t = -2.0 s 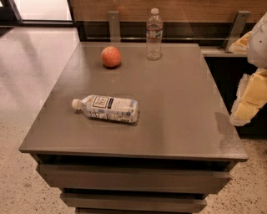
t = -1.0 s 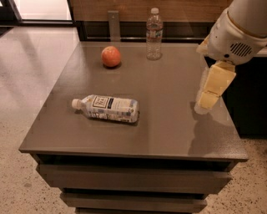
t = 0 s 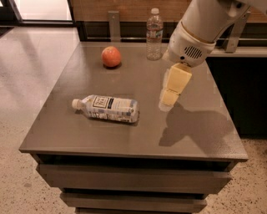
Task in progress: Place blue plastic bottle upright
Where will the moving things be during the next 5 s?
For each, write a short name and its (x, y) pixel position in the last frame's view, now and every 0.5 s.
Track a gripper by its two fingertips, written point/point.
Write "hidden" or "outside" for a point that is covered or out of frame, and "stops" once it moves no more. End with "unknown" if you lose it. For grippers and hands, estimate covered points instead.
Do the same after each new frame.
robot gripper: (165, 108)/(164, 57) (146, 111)/(145, 60) (126, 112)/(129, 62) (112, 117)/(116, 68) (101, 123)/(106, 74) (95, 128)/(101, 80) (93, 132)/(99, 85) (92, 132)/(97, 89) (93, 128)/(97, 94) (93, 124)/(96, 100) (92, 122)/(95, 101)

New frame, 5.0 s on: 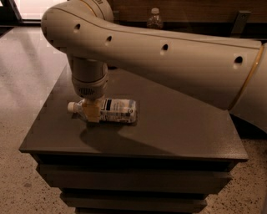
blue-labeled plastic tea bottle: (104, 110) (103, 102) (102, 91) (102, 90) (102, 87) (102, 83) (101, 82) (102, 83) (102, 84) (102, 85) (103, 86)
robot gripper: (92, 122)/(95, 101) (92, 113)/(95, 93) (91, 100)/(96, 82) (94, 97)/(98, 78) (93, 93)/(97, 74) (93, 90)/(98, 71) (94, 89)/(99, 69) (95, 90)/(100, 71) (96, 91)/(100, 71) (96, 92)/(101, 73) (96, 93)/(101, 74)

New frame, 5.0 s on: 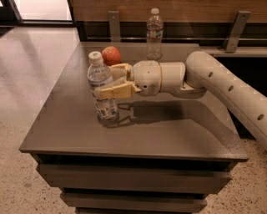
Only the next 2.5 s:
robot gripper: (96, 93)/(101, 74) (96, 92)/(101, 73) (96, 90)/(101, 72) (106, 109)/(108, 59) (111, 108)/(113, 59) (117, 107)/(118, 59)

